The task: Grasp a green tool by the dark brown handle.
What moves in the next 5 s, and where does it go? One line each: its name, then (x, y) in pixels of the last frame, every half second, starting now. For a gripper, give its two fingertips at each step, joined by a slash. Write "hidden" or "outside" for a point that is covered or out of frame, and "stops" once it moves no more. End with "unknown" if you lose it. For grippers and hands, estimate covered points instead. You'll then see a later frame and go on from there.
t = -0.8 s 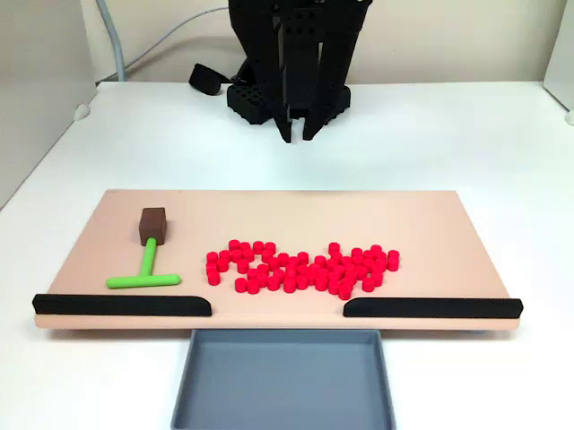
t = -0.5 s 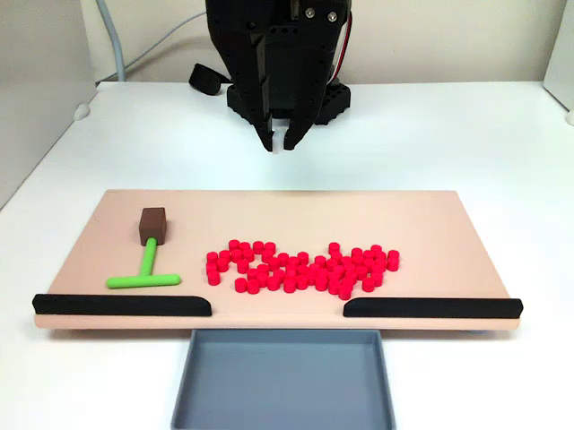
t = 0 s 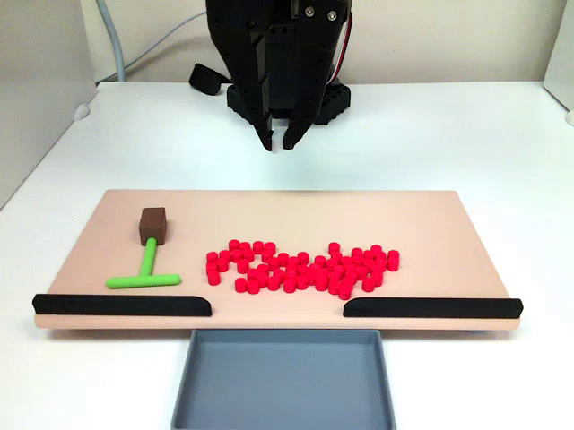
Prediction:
green T-shaped tool with brown handle: (149, 251) (149, 251) (149, 251) (149, 251) (149, 251) (149, 251) (149, 251) (146, 251) (142, 252) (149, 224) (177, 179)
gripper: (277, 147)/(277, 147) (268, 148)/(268, 148) (194, 166)/(194, 166) (150, 179)/(150, 179) (127, 197)/(174, 197) (124, 212)/(173, 210) (132, 230)/(173, 229) (135, 232)/(165, 231) (136, 231)/(152, 230) (137, 222)/(153, 222) (198, 129)/(213, 130)

